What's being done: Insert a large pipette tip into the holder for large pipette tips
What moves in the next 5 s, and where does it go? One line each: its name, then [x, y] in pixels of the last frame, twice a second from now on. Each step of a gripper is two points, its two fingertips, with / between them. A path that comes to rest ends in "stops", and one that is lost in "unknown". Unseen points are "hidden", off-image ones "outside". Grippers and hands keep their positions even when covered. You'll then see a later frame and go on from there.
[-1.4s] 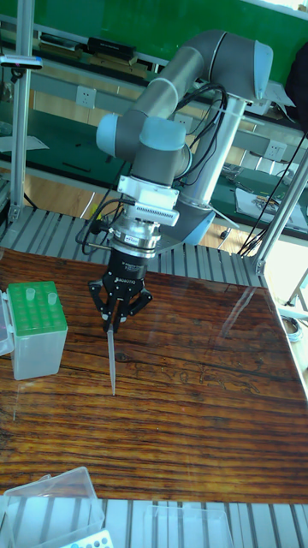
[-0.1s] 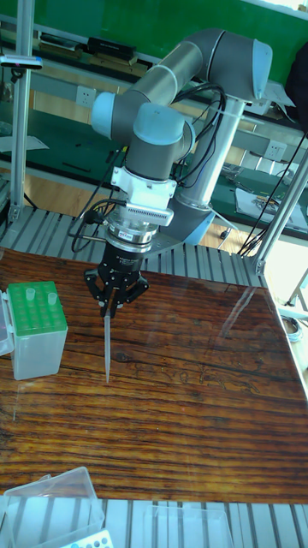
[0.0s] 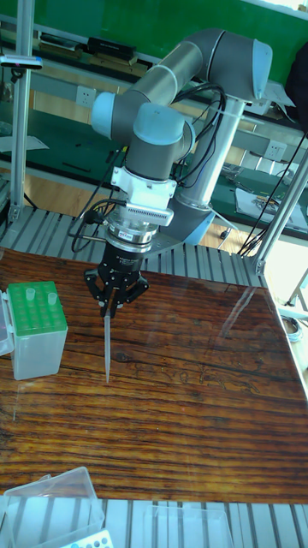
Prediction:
large translucent pipette tip: [107, 347] [109, 343] [111, 338] [113, 335] [111, 331] [109, 327] [107, 323] [103, 315] [100, 308] [101, 300] [105, 289]
black two-finger gripper: [103, 315]/[112, 316] [105, 311]/[114, 313] [107, 308]/[116, 309] [108, 305]/[117, 306] [106, 301]/[115, 302] [104, 297]/[113, 299] [102, 293]/[110, 295] [98, 285]/[107, 287] [95, 278]/[104, 279] [96, 269]/[105, 271] [98, 257]/[108, 259]

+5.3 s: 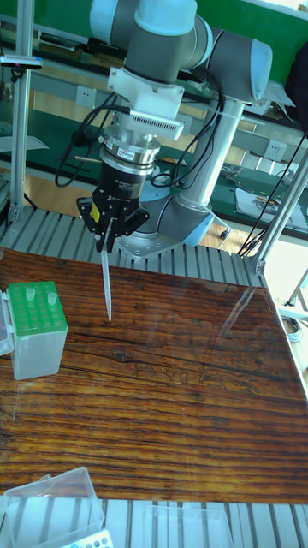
large translucent pipette tip: [106, 283] [100, 275] [92, 266] [86, 255] [90, 255] [94, 256] [100, 267] [89, 261] [75, 250] [60, 239] [51, 240]
black two-finger gripper: [100, 250]/[109, 251] [92, 242]/[102, 244] [84, 231]/[93, 233] [76, 218]/[86, 221] [80, 219]/[90, 221] [84, 220]/[93, 222] [91, 231]/[101, 233] [80, 224]/[90, 225] [64, 211]/[75, 213] [48, 198]/[59, 201] [38, 199]/[48, 201]

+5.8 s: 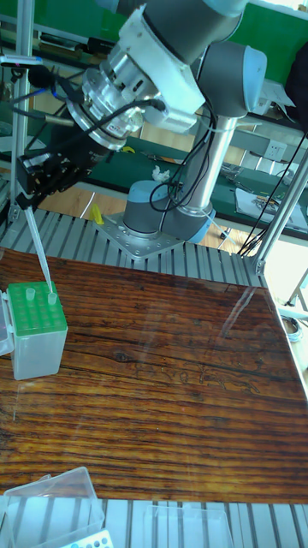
large translucent pipette tip: [38, 248] [37, 250] [36, 252] [35, 254] [38, 252] [40, 249] [43, 248] [46, 250] [50, 252] [53, 254] [53, 255]
black two-finger gripper: [22, 205]/[33, 208] [21, 208]/[32, 210] [21, 211]/[31, 212] [20, 213]/[31, 214] [25, 211]/[35, 212] [29, 210]/[40, 210] [34, 209]/[45, 209] [38, 211]/[49, 212] [42, 213]/[53, 214] [45, 215]/[56, 216] [44, 215]/[56, 216]

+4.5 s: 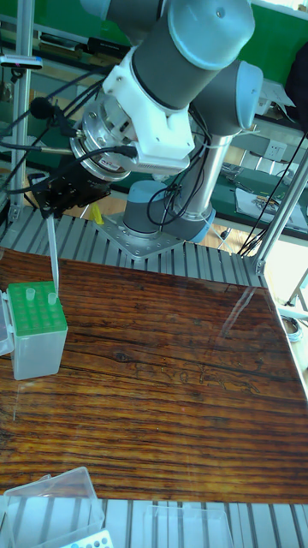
large translucent pipette tip: [53, 254] [53, 255] [53, 256] [45, 251] [32, 241] [22, 233] [21, 239] [21, 244] [18, 246] [16, 246] [12, 246]
black two-finger gripper: [45, 215]/[56, 216] [44, 215]/[56, 216] [44, 215]/[56, 217] [36, 209]/[47, 210] [22, 198]/[33, 199] [12, 190]/[22, 191] [9, 195]/[20, 196] [7, 200]/[18, 201] [4, 204]/[15, 205] [1, 208]/[12, 208] [0, 209]/[8, 209]

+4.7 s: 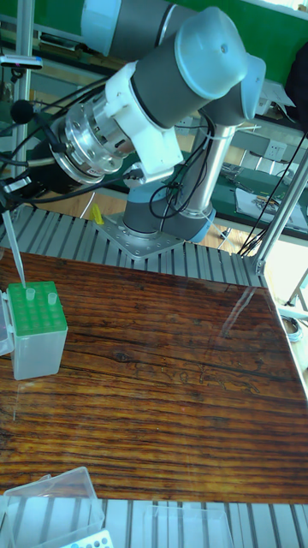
large translucent pipette tip: [14, 247] [11, 245] [11, 250] [11, 255] [12, 258] [12, 258] [13, 259] [13, 255] [10, 246] stops
black two-finger gripper: [0, 209]/[11, 209] [0, 209]/[7, 209] [0, 214]/[7, 213] [0, 220]/[7, 220] [0, 223]/[7, 222] [0, 225]/[7, 223] [0, 226]/[8, 223] [0, 222]/[7, 220] [0, 212]/[4, 211] stops

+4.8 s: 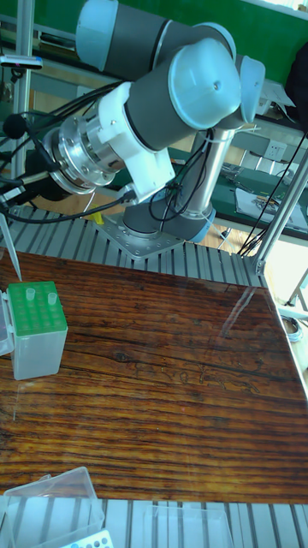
large translucent pipette tip: [10, 245] [8, 247] [6, 249] [4, 252] [5, 252] stops
black two-finger gripper: [0, 212]/[4, 210] [0, 216]/[3, 214] [0, 219]/[1, 217] [0, 223]/[0, 221] [0, 224]/[1, 222] stops

